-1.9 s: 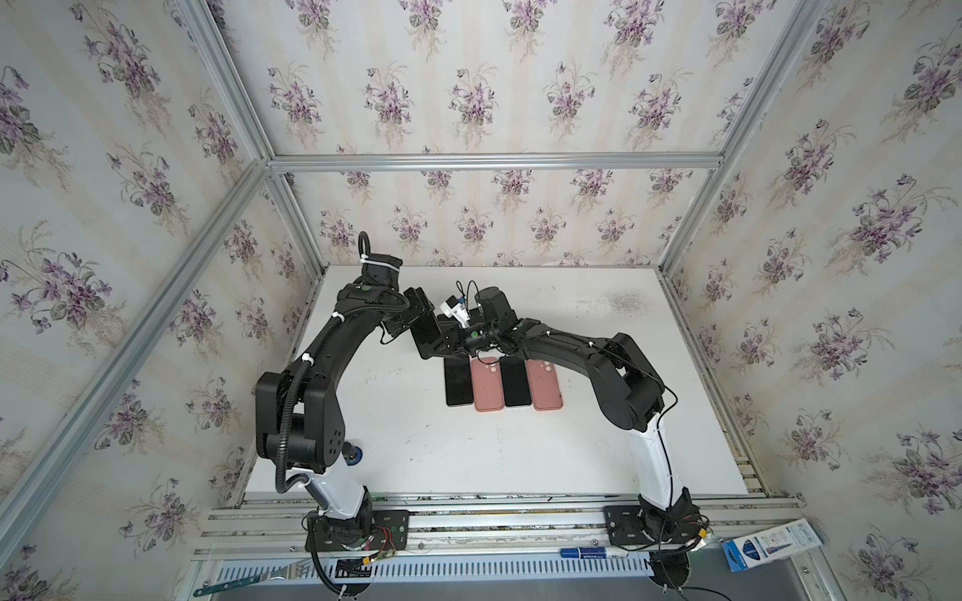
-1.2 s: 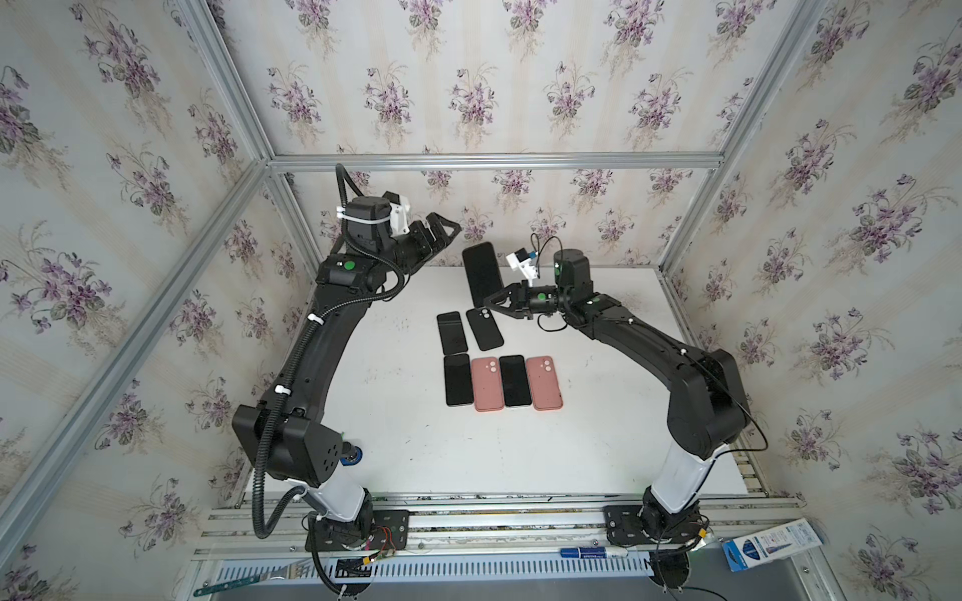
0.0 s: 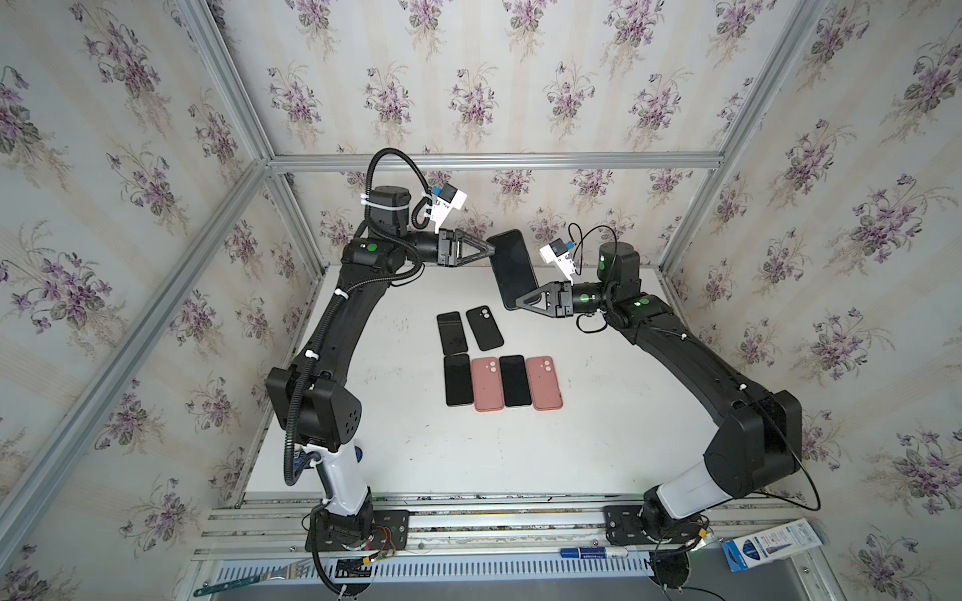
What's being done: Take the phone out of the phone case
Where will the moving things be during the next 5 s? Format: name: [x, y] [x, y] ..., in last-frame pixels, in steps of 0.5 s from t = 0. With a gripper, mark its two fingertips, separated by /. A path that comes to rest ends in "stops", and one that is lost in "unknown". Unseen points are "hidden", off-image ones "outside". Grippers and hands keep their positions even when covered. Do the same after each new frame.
black smartphone: [513, 269] [511, 272] [512, 275] [504, 246] [495, 199] [502, 175] [500, 182] [499, 182] [497, 181] [492, 189] [490, 194]
black phone case: [513, 269] [511, 272] [512, 275] [504, 246] [495, 199] [502, 175] [500, 182] [499, 182] [497, 181] [492, 189] [490, 194]
robot's left gripper: [487, 250]/[493, 250] [492, 258]/[494, 257] [495, 261]/[496, 260] [490, 250]/[491, 250] [467, 185]/[468, 183] [474, 177]/[474, 174] [475, 187]/[475, 184] [475, 187]/[475, 184] [476, 185]/[477, 181] [477, 196]/[478, 184] [468, 196]/[468, 193]
robot's right gripper: [517, 302]/[517, 302] [516, 304]/[516, 304] [514, 308]/[514, 308] [519, 310]/[526, 309] [547, 260]/[560, 270] [538, 211]/[536, 224] [531, 199]/[526, 209] [525, 202]/[524, 204] [524, 202]/[522, 204] [520, 212]/[518, 214] [520, 214]/[519, 216]

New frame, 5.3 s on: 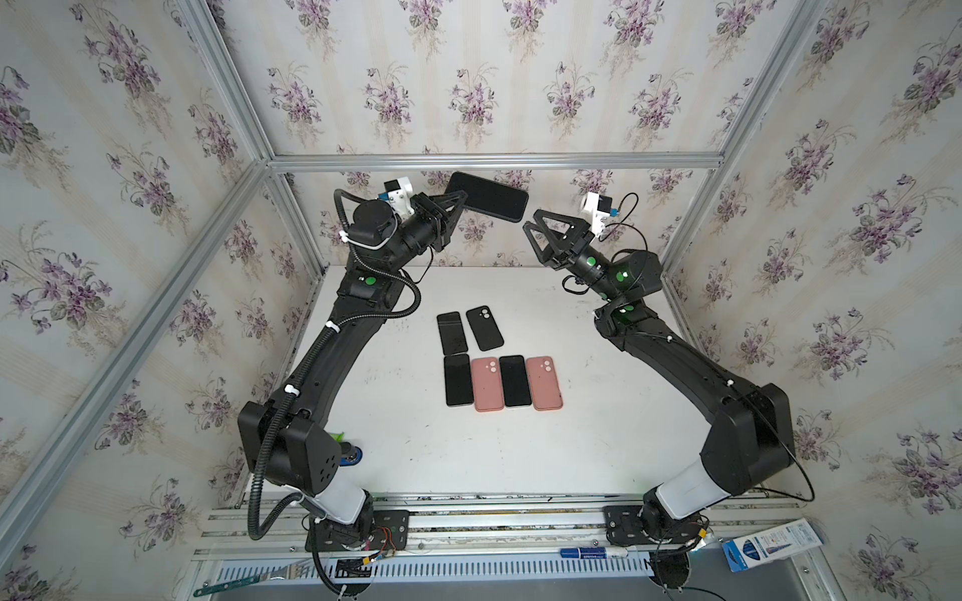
black smartphone: [487, 197] [491, 189] [510, 197] [511, 202] [511, 201] [513, 206] [516, 218] [519, 225] [523, 222] [517, 216] [509, 210]
black phone case: [487, 197] [491, 189] [510, 197] [511, 202] [511, 201] [513, 206] [516, 222] [519, 233] [521, 229] [517, 217] [509, 210]
robot's left gripper: [465, 197]/[465, 194] [469, 191]/[468, 187] [487, 201]/[487, 197] [488, 205]/[488, 202] [489, 205]/[489, 201] [490, 203]/[490, 200] [497, 215]/[497, 211] [507, 223]/[507, 219] [504, 215]/[504, 211] [496, 204]/[496, 200] [490, 191]/[491, 188]
robot's right gripper: [535, 213]/[525, 225] [533, 227]/[539, 243] [548, 215]/[544, 231] [550, 210]/[542, 220] [544, 216]/[540, 220] [539, 222]/[538, 223] [528, 253]/[528, 253] [515, 284]/[515, 283] [512, 300]/[516, 291] [520, 293]/[527, 287] [525, 291]/[532, 287]

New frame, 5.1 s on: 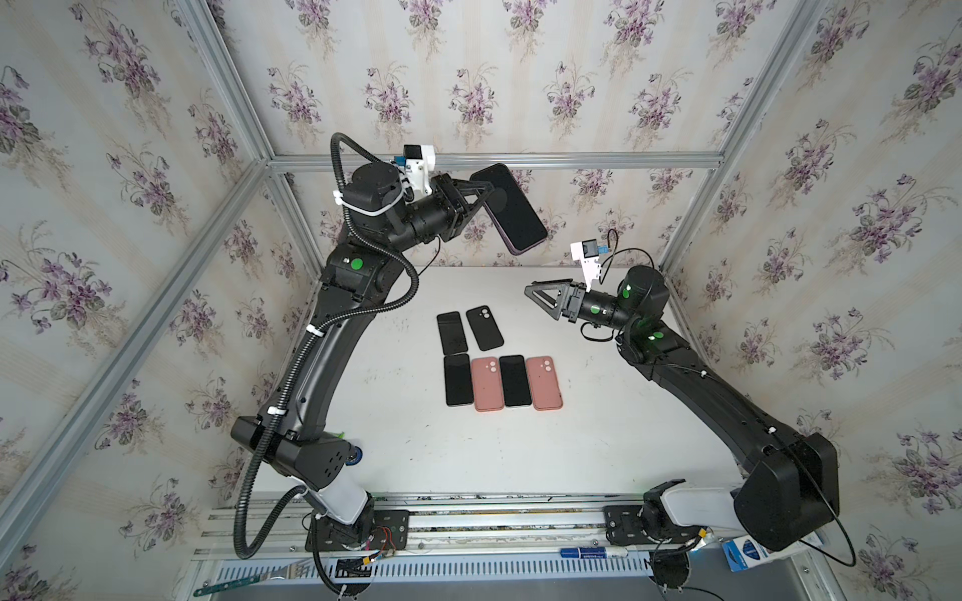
black smartphone: [508, 209] [496, 224] [487, 248] [493, 261] [497, 261] [500, 257] [503, 253] [502, 250] [506, 250] [509, 251] [513, 228]
black phone case: [508, 209] [496, 224] [487, 248] [493, 261] [497, 261] [500, 257] [503, 253] [502, 250] [506, 250] [509, 251] [513, 228]
robot's left gripper: [489, 188]/[491, 185] [487, 197]/[489, 195] [478, 222]/[480, 223] [486, 239]/[487, 241] [491, 236]/[492, 238] [497, 233]/[498, 234] [497, 229]/[498, 231] [494, 226]/[495, 227] [495, 224]/[497, 226] [500, 224]/[501, 225] [501, 197]/[502, 196]
robot's right gripper: [527, 289]/[533, 285] [534, 291]/[541, 287] [531, 296]/[536, 286] [519, 280]/[516, 273] [513, 288]/[509, 281] [511, 289]/[508, 282] [513, 290]/[510, 283] [519, 289]/[516, 281] [515, 289]/[511, 281] [517, 285]/[514, 279] [524, 281]/[521, 272]

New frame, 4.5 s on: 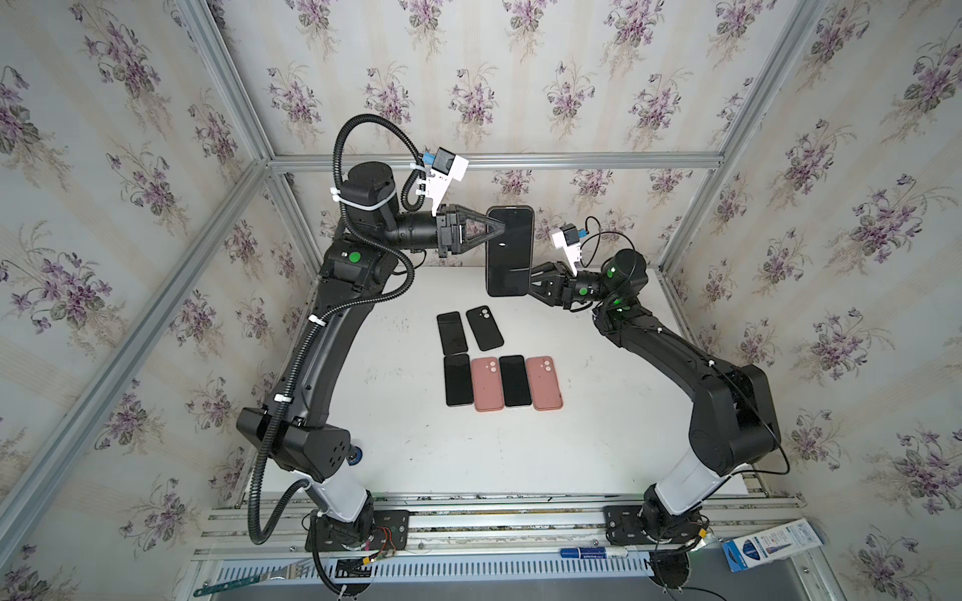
black smartphone: [510, 251] [513, 226] [515, 214] [516, 211] [516, 209] [520, 225] [517, 246] [516, 273] [515, 299] [514, 326] [517, 327]
black phone case: [510, 251] [513, 226] [515, 215] [516, 212] [516, 210] [520, 227] [517, 248] [517, 274] [516, 301] [516, 328] [520, 330]
robot's left gripper: [501, 225]/[502, 226] [501, 195]/[502, 194] [501, 193]/[501, 190] [500, 194]/[500, 191] [500, 190]/[500, 187] [505, 205]/[505, 202] [505, 227]/[505, 225] [506, 283]/[512, 273] [502, 309]/[516, 299] [492, 320]/[513, 310] [494, 305]/[524, 306]
robot's right gripper: [517, 284]/[515, 279] [525, 279]/[523, 270] [528, 259]/[526, 258] [533, 253]/[528, 252] [531, 252]/[527, 252] [534, 242]/[531, 243] [529, 257]/[529, 257] [521, 306]/[521, 306] [521, 325]/[521, 326] [525, 327]/[525, 328] [529, 331]/[529, 332]

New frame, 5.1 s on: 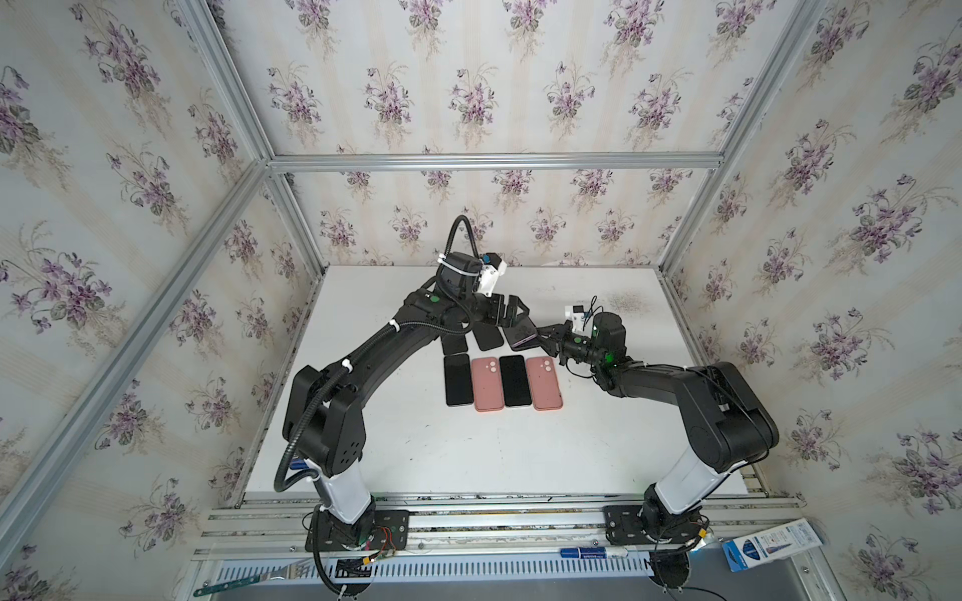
black phone case: [520, 331] [523, 332] [524, 332] [525, 332] [525, 332] [525, 332] [526, 332] [534, 334] [549, 335] [558, 329] [564, 326]
robot's left gripper: [498, 307]/[528, 313] [507, 323]/[535, 344] [510, 321]/[532, 337] [514, 321]/[527, 332] [516, 324]/[529, 335] [517, 326]/[525, 334] [518, 323]/[523, 327] [516, 322]/[518, 324] [519, 295]/[521, 297] [529, 312]/[530, 314] [526, 321]/[528, 326]
robot's right gripper: [530, 331]/[530, 332] [530, 330]/[530, 331] [531, 329]/[531, 330] [533, 330]/[534, 331] [532, 331]/[532, 332] [529, 328]/[529, 329] [529, 328]/[529, 329] [532, 332]/[532, 333] [563, 331]/[564, 332] [569, 326]/[569, 327] [569, 323]/[570, 325]

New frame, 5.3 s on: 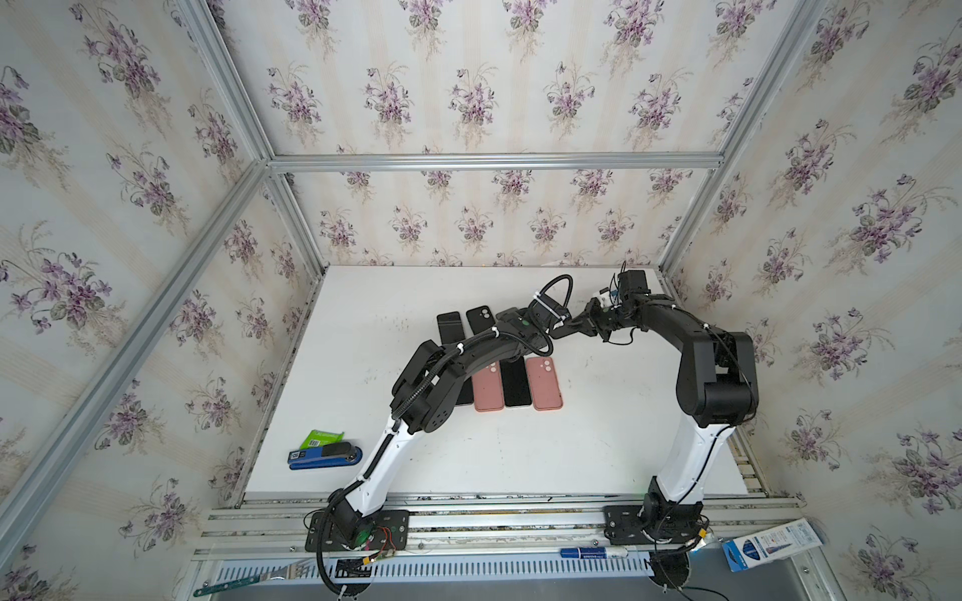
black phone case: [564, 326] [562, 325] [547, 319] [540, 319] [535, 319] [535, 316] [532, 320] stops
robot's left gripper: [524, 324]/[528, 333] [520, 319]/[529, 336] [480, 293]/[515, 309] [452, 312]/[490, 314] [450, 313]/[487, 313] [449, 313]/[486, 313] [449, 315]/[487, 315] [439, 321]/[478, 322] [352, 341]/[395, 332] [336, 370]/[375, 357] [359, 356]/[396, 353]
robot's right gripper: [569, 324]/[569, 325] [567, 323]/[568, 324] [557, 321]/[558, 322] [543, 326]/[543, 326] [553, 317]/[553, 318] [545, 322]/[546, 323] [539, 331]/[540, 332] [534, 319]/[553, 335] [574, 301]/[604, 307] [611, 323]/[649, 329] [613, 364]/[650, 368]

